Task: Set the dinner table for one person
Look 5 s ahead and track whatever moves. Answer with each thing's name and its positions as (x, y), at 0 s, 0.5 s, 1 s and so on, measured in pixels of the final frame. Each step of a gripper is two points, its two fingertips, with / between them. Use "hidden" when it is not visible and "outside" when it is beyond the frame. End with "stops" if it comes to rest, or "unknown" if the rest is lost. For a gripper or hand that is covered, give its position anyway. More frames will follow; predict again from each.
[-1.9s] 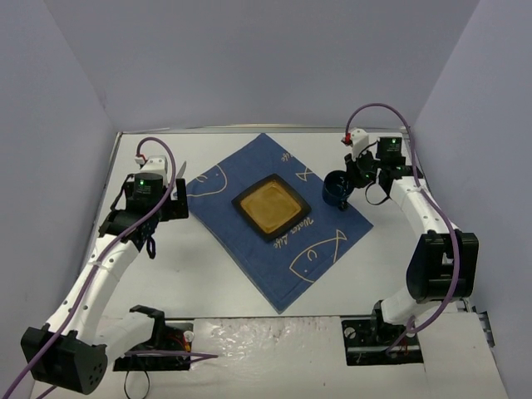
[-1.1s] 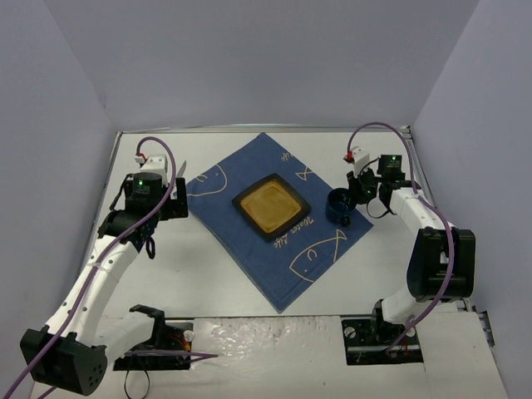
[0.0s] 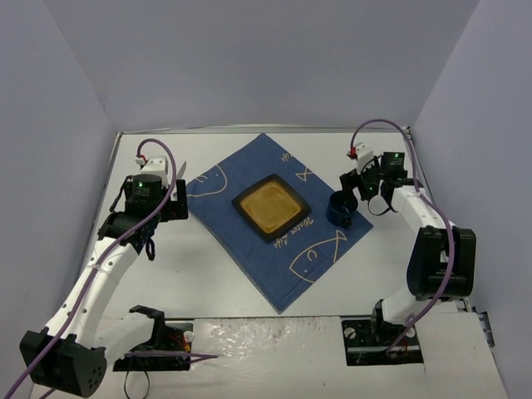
dark-handled fork: hidden (149, 199) (149, 199) (149, 199) (148, 199) (145, 201) (145, 200) (193, 154) (227, 165) (231, 167) (232, 176)
left gripper: (128, 183)/(180, 180) (135, 181)/(179, 176) (134, 196)/(169, 190) (134, 204)/(162, 197) (135, 212)/(155, 205) (140, 218)/(151, 214) (142, 219)/(153, 215) (183, 171)/(191, 172) (211, 176)/(217, 179) (215, 178)/(221, 181) (216, 185)/(222, 189)
right gripper: (347, 198)/(365, 199) (361, 183)/(384, 183) (338, 183)/(366, 204) (327, 191)/(354, 214) (317, 198)/(343, 223) (317, 199)/(343, 223) (317, 200)/(343, 224) (317, 201)/(343, 225) (318, 205)/(345, 227) stops

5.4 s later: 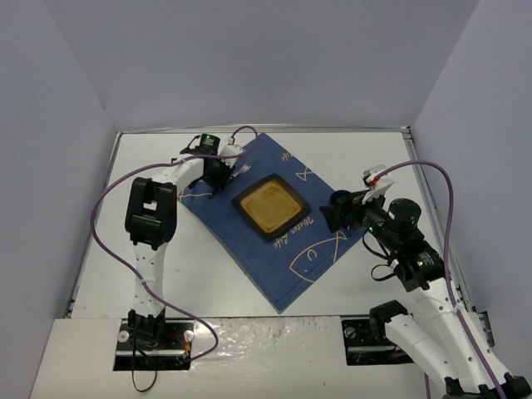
dark-handled knife: hidden (171, 188) (171, 188) (171, 188) (169, 188) (172, 187) (251, 189) (294, 227) (301, 242) (302, 245) (303, 246)
left gripper: (215, 187)/(221, 191) (207, 180)/(223, 188) (170, 181)/(191, 186) (151, 189)/(169, 191) (160, 197)/(167, 199) (165, 198)/(172, 199) (235, 207)/(241, 210) (276, 242)/(282, 246) (284, 255)/(290, 260) (287, 256)/(293, 261) (288, 257)/(293, 262)
right gripper: (320, 208)/(347, 229) (323, 209)/(350, 231) (327, 214)/(358, 238) (331, 218)/(362, 244) (331, 219)/(363, 245) (333, 218)/(364, 245) (341, 208)/(372, 238) (345, 210)/(374, 240) stops

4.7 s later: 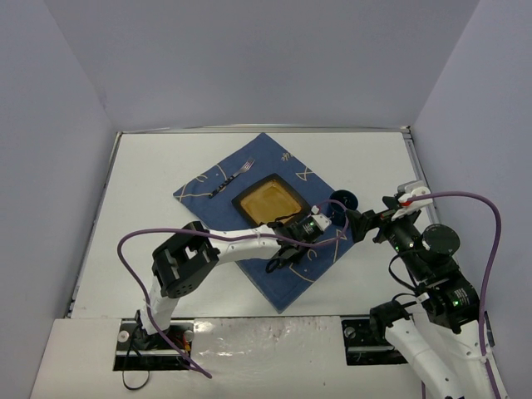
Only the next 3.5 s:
left gripper: (288, 257)/(293, 262) (288, 257)/(294, 263) (286, 255)/(299, 266) (275, 234)/(302, 254) (216, 199)/(263, 215) (87, 206)/(150, 195) (66, 245)/(129, 224) (71, 240)/(133, 221)
right gripper: (347, 211)/(375, 241) (347, 211)/(375, 241) (347, 211)/(375, 241) (356, 208)/(390, 225) (381, 202)/(427, 196) (407, 203)/(457, 205) (411, 213)/(462, 220) (414, 214)/(463, 224)

